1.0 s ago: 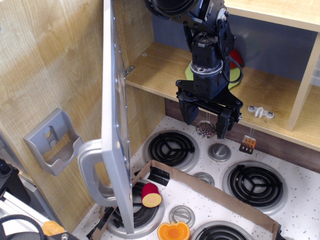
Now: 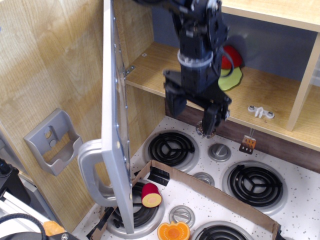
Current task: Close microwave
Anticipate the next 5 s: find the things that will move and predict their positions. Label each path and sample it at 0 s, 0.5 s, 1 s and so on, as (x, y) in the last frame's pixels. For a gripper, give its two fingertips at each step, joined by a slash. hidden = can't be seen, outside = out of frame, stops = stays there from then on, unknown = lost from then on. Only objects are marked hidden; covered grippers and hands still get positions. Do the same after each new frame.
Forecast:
gray microwave door: (118, 103) (118, 103) (118, 103) (118, 103) (118, 103) (118, 103) (118, 103) (124, 103) (150, 98) (182, 85) (203, 75)
black robot gripper: (175, 115)/(208, 134) (159, 90)/(192, 114) (136, 63)/(170, 90) (111, 47)/(144, 78) (75, 51)/(105, 84) (49, 65)/(76, 100) (57, 84)/(80, 116) (87, 94)/(104, 119) (132, 96)/(143, 119) (165, 87)/(178, 108) (188, 78)/(202, 98)

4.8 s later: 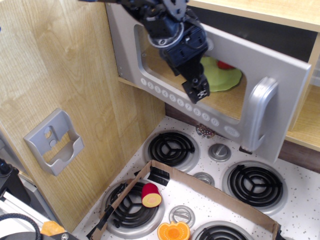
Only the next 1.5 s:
gray microwave door: (201, 77) (206, 72) (210, 67) (210, 67)
black robot gripper: (185, 82)/(199, 101) (192, 73)/(207, 92) (198, 67)/(213, 85) (198, 67)/(212, 86)

